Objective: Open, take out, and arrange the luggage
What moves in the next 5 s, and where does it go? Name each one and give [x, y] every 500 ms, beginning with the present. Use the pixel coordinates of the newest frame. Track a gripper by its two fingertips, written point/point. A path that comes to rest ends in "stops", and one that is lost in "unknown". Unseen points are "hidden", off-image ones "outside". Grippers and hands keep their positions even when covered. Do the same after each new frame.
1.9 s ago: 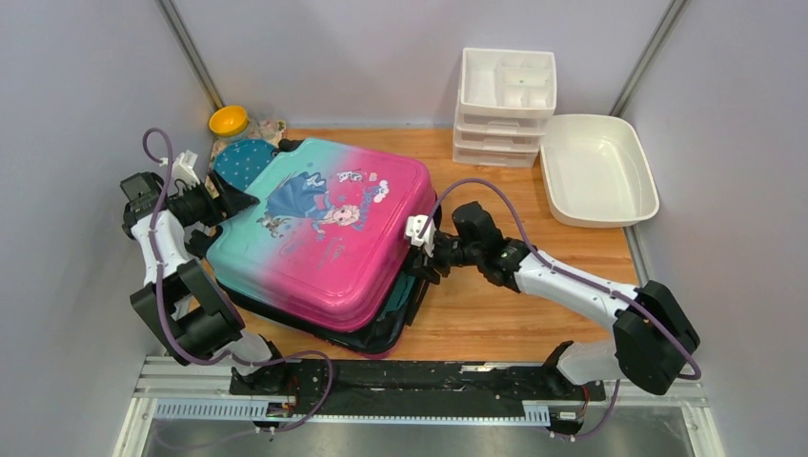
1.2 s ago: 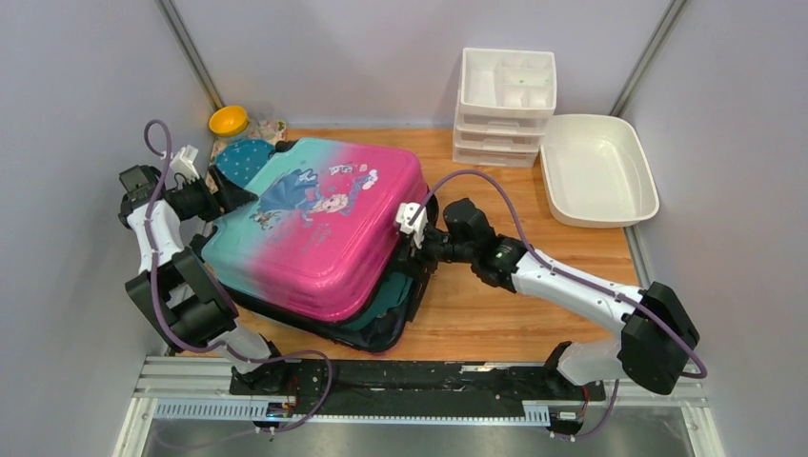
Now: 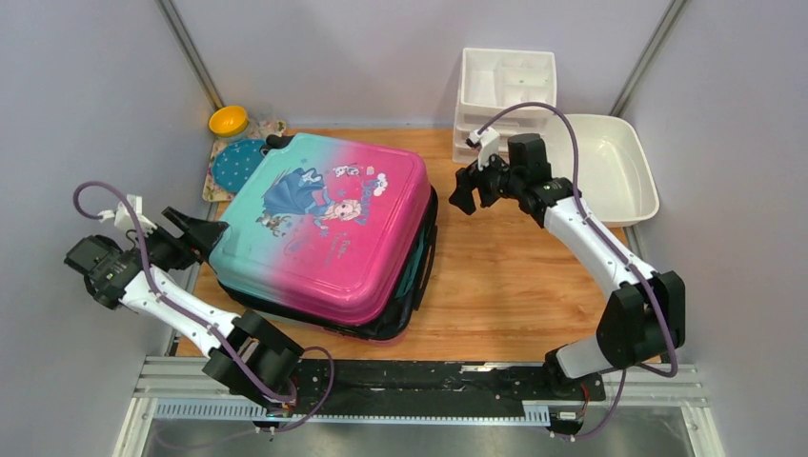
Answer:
pink and teal suitcase: [326, 235] [327, 235] [325, 235] [326, 235] [326, 235] [343, 230] [349, 229] [348, 231] [347, 232] [343, 233] [334, 236]
robot's left gripper: [208, 239]/[226, 224] [223, 237]/[236, 228] [236, 204]/[252, 196] [199, 238]/[210, 214] [215, 266]/[223, 238] [233, 219]/[246, 199] [260, 167]/[275, 155] [221, 183]/[234, 166] [236, 220]/[252, 204] [214, 231]/[236, 215] [196, 245]/[219, 231]
robot's right gripper: [449, 201]/[468, 185] [438, 222]/[454, 208] [451, 174]/[470, 166] [421, 178]/[437, 171] [421, 196]/[431, 189] [442, 215]/[448, 210] [443, 264]/[455, 250] [464, 257]/[481, 236] [452, 204]/[467, 197] [424, 194]/[435, 186] [417, 223]/[425, 212]

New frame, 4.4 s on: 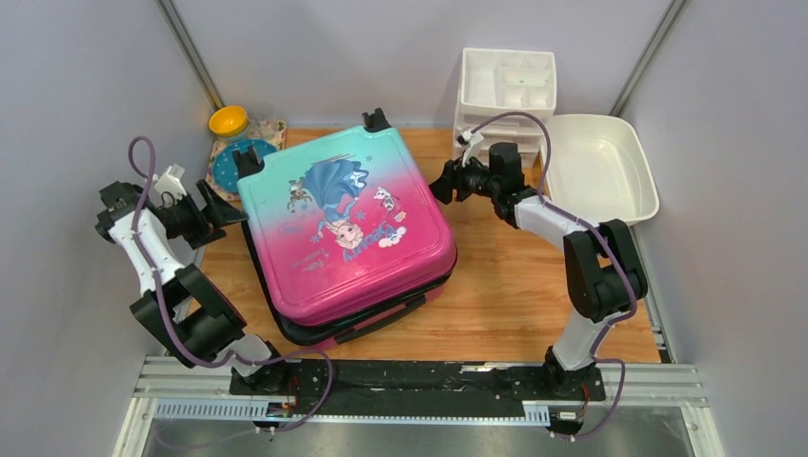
pink and teal suitcase: [345, 232] [333, 236] [336, 236] [338, 235] [337, 224] [346, 197] [369, 188] [385, 189] stops
robot's left gripper: [226, 232]/[245, 216] [193, 242]/[216, 227] [219, 250]/[238, 236] [230, 254]/[251, 243] [234, 252]/[254, 243] [287, 270]/[305, 269] [334, 255]/[352, 262] [287, 204]/[307, 214] [230, 115]/[253, 107] [260, 90]/[290, 91] [275, 118]/[302, 130]
robot's right gripper: [423, 190]/[435, 183] [416, 223]/[424, 211] [446, 245]/[455, 231] [431, 297]/[439, 289] [434, 254]/[441, 253] [455, 168]/[464, 168] [474, 215]/[487, 214] [487, 215]/[499, 216] [490, 228]/[501, 228] [488, 232]/[503, 232] [475, 243]/[489, 243]

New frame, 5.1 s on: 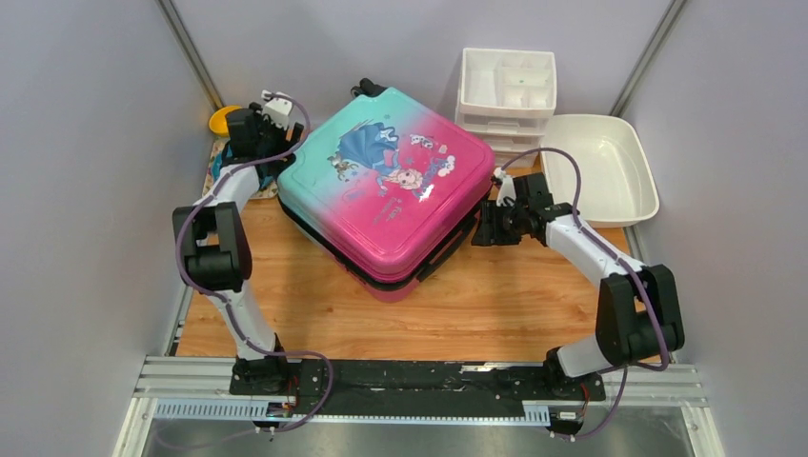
pink and teal suitcase: [385, 192] [376, 202] [361, 196] [356, 194] [356, 194] [353, 186] [348, 173] [345, 163] stops
robot's left gripper: [273, 126]/[299, 138] [255, 170]/[283, 183] [243, 179]/[272, 185] [231, 173]/[262, 171] [245, 218]/[268, 213] [278, 257]/[293, 245] [268, 232]/[281, 218] [260, 201]/[273, 188] [250, 191]/[257, 175] [247, 184]/[252, 167] [233, 136]/[240, 119]
robot's right gripper: [472, 242]/[486, 242] [469, 230]/[482, 228] [451, 202]/[463, 200] [451, 196]/[469, 191] [454, 268]/[470, 258] [434, 276]/[450, 267] [420, 253]/[436, 246] [419, 233]/[435, 228] [427, 223]/[443, 214] [429, 247]/[441, 231] [402, 266]/[410, 243]

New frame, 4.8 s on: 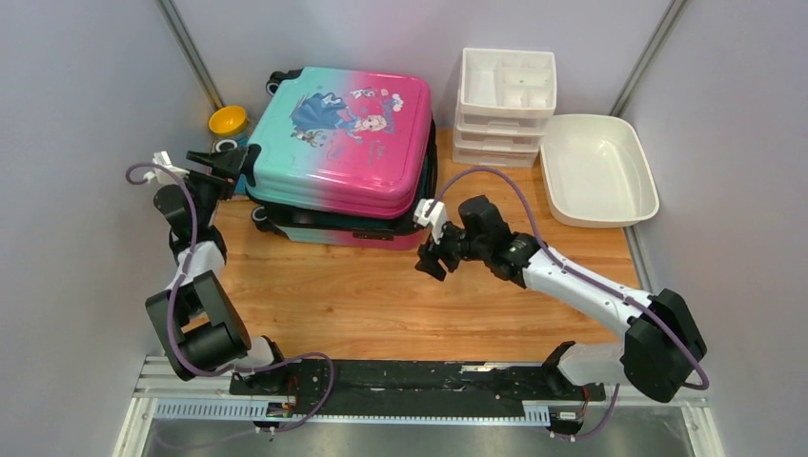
pink and teal suitcase: [343, 160] [345, 153] [346, 146] [347, 139] [348, 137] stops
robot's left gripper: [240, 164]/[245, 146] [227, 116]/[234, 99] [229, 116]/[241, 101] [268, 181]/[286, 174] [298, 188]/[319, 190] [274, 64]/[299, 67] [278, 50]/[304, 52] [277, 47]/[303, 49] [279, 46]/[306, 50] [288, 52]/[315, 57] [288, 36]/[318, 44]
robot's right gripper: [415, 267]/[424, 246] [373, 219]/[380, 202] [358, 111]/[366, 101] [390, 46]/[403, 36] [388, 54]/[401, 44] [383, 133]/[397, 108] [358, 241]/[360, 219] [358, 263]/[360, 242] [361, 254]/[361, 254] [363, 266]/[363, 266] [369, 296]/[365, 285]

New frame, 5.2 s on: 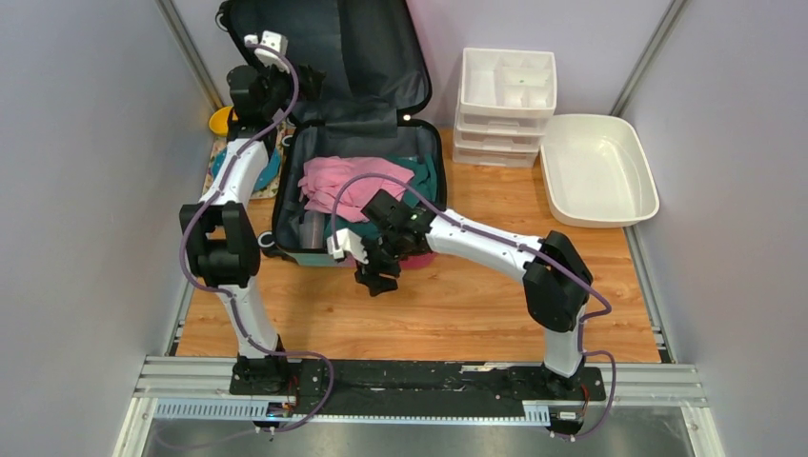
white plastic tub: [598, 170] [598, 170] [598, 170] [598, 170] [600, 196] [574, 221] [527, 229] [518, 235] stops
robot's left gripper: [296, 61]/[326, 69] [296, 94]/[326, 109] [306, 138]/[331, 149] [307, 168]/[332, 177] [303, 174]/[329, 183] [307, 180]/[331, 189] [313, 168]/[333, 178] [349, 178]/[364, 195] [375, 198]/[384, 219] [377, 201]/[377, 201] [365, 190]/[365, 190]
robot's right gripper: [373, 294]/[369, 273] [411, 193]/[423, 171] [527, 177]/[552, 168] [537, 187]/[558, 183] [548, 217]/[549, 217] [533, 259]/[534, 259] [539, 286]/[539, 285] [551, 298]/[545, 271] [508, 237]/[520, 215] [460, 193]/[478, 192] [406, 181]/[428, 194]

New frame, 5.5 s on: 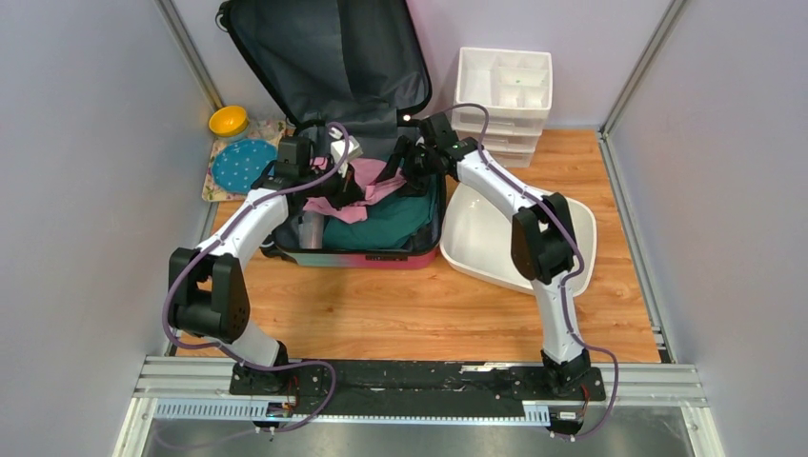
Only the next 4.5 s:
pink garment: [352, 187] [363, 192] [395, 192] [402, 194] [403, 194] [411, 193] [430, 188] [455, 190] [486, 216] [517, 242]
robot's left gripper: [368, 196]/[368, 196] [354, 178]/[365, 188] [330, 164]/[347, 165] [353, 180]/[372, 179] [369, 181]/[374, 180] [374, 168]/[374, 168] [381, 154]/[381, 154] [418, 163]/[418, 163] [477, 207]/[477, 207] [472, 220]/[483, 230]
robot's right gripper: [379, 180]/[398, 193] [401, 185]/[402, 185] [452, 186]/[452, 186] [459, 187]/[459, 187] [460, 187]/[460, 187] [455, 182]/[456, 182] [464, 167]/[465, 167] [512, 179]/[512, 180] [569, 221]/[569, 221] [563, 236]/[581, 241]

